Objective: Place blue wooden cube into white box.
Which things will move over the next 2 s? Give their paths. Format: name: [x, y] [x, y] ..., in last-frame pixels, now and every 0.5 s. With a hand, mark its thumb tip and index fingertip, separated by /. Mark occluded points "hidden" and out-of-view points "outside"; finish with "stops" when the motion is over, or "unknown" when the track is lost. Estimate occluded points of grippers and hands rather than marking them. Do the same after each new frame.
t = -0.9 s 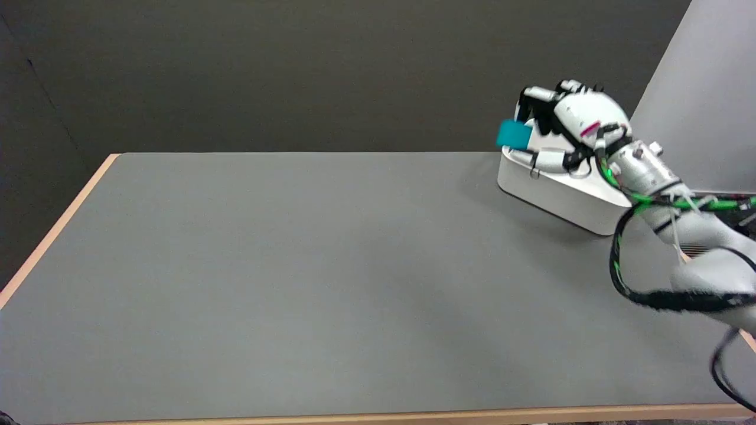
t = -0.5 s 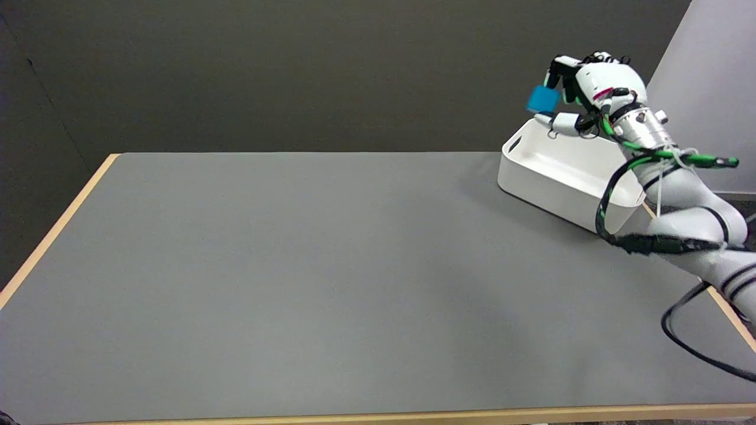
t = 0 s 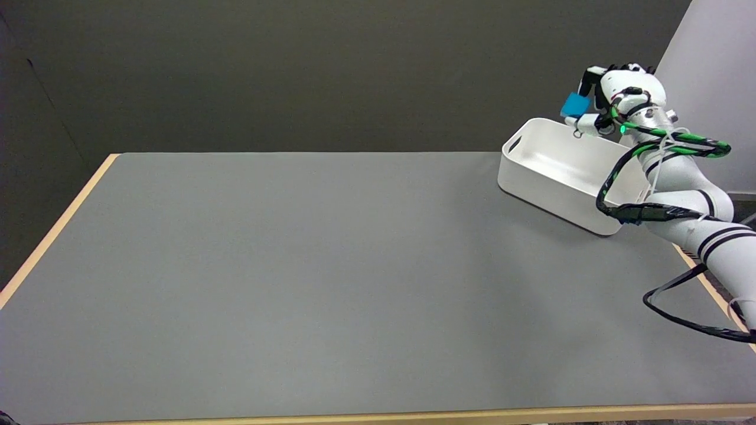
blue wooden cube: [575, 106] [560, 141] [555, 159] [552, 170] [552, 170]
white robot hand: [567, 120]/[582, 93] [556, 153]/[565, 129] [551, 150]/[576, 107] [543, 131]/[563, 92] [535, 105]/[532, 91]

